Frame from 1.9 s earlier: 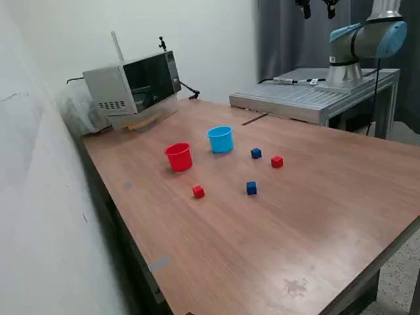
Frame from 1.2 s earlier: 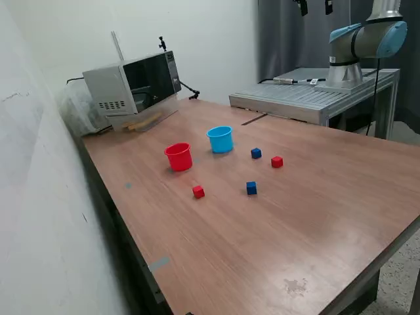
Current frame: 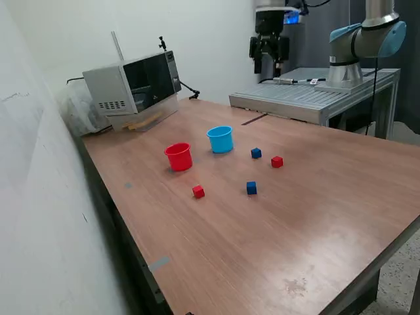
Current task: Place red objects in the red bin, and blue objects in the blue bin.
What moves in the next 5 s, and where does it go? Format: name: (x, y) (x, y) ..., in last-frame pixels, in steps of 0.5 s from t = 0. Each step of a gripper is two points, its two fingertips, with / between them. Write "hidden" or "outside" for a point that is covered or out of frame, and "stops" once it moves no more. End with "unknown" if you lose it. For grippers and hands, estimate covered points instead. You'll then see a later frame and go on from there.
blue cube: (256, 154) (256, 154) (256, 154) (256, 154) (256, 154) (256, 154) (256, 153) (256, 152) (253, 116) (234, 114) (222, 120)
gripper: (259, 72)/(277, 76) (246, 111)/(257, 119) (249, 126)/(259, 135) (249, 134)/(260, 143) (250, 139)/(263, 149) (252, 144)/(266, 153) (258, 153)/(258, 153) (258, 152)/(258, 152) (255, 117)/(255, 117) (234, 115)/(234, 115) (223, 121)/(223, 121)

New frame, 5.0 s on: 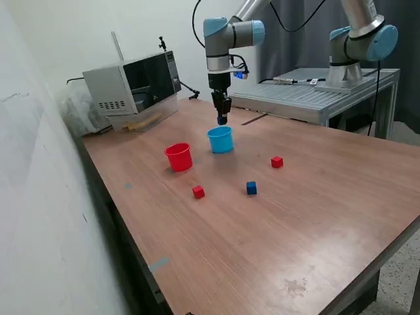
gripper: (223, 121)/(223, 121) (223, 121)/(223, 121) (223, 105)/(233, 111) (262, 72)/(287, 73) (280, 86)/(307, 88) (263, 125)/(285, 131) (259, 139)/(279, 147) (265, 143)/(286, 150) (267, 148)/(288, 156) (267, 151)/(287, 159) (277, 161)/(277, 161)

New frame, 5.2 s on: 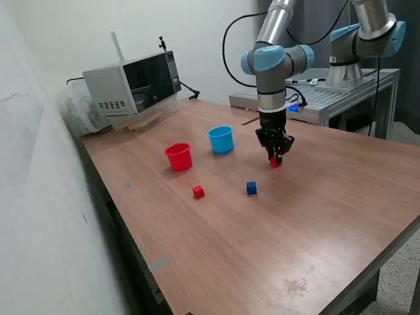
red cube: (276, 162) (269, 138) (239, 109) (195, 113) (186, 124) (185, 135) (184, 137) hidden hidden hidden hidden
gripper: (277, 161)/(277, 161) (269, 136)/(269, 136) (238, 104)/(238, 104) (192, 112)/(192, 112) (186, 123)/(186, 123) (184, 133)/(184, 133) (182, 135)/(182, 135) (180, 126)/(186, 134) (195, 106)/(207, 112) (215, 86)/(233, 89) (200, 113)/(217, 120)

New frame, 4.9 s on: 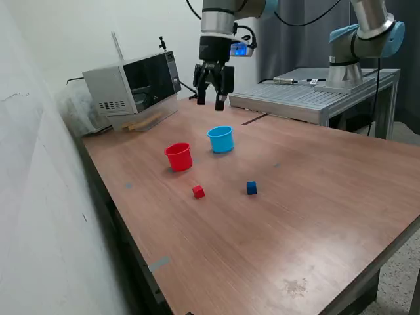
red cube: (198, 192) (198, 192) (198, 192) (198, 192) (198, 192) (198, 192) (195, 190) (187, 166) (178, 141) (173, 140) hidden
gripper: (203, 103)/(220, 108) (201, 153)/(216, 163) (199, 174)/(214, 186) (196, 182)/(210, 195) (193, 181)/(206, 194) (197, 191)/(203, 196) (193, 191)/(193, 191) (190, 162)/(190, 162) (177, 143)/(177, 143) (171, 141)/(171, 141) (172, 141)/(172, 141)

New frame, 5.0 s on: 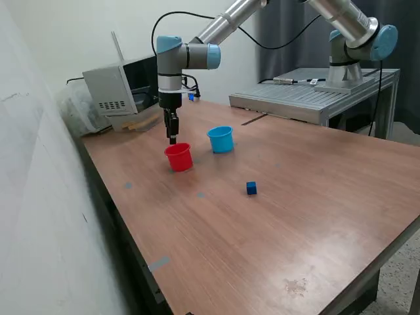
blue cube: (251, 188) (251, 188) (251, 188) (251, 188) (251, 188) (251, 188) (249, 176) (247, 164) (245, 153) (221, 126) (209, 119)
gripper: (172, 141)/(172, 141) (178, 124)/(185, 133) (214, 85)/(228, 90) (253, 77)/(269, 80) (250, 133)/(261, 145) (250, 168)/(260, 184) (254, 181)/(257, 187) (253, 185)/(253, 185) (249, 150)/(249, 150) (224, 120)/(224, 120) (209, 116)/(209, 116)

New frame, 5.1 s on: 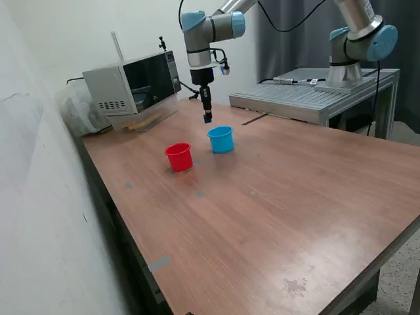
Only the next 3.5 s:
blue cube: (207, 119) (217, 123) hidden hidden hidden hidden hidden hidden
gripper: (210, 116)/(210, 116) (218, 120)/(218, 120) (220, 120)/(220, 120) (227, 94)/(232, 101) (271, 41)/(285, 42) (301, 20)/(320, 19) (321, 17)/(344, 17) (322, 18)/(345, 18)

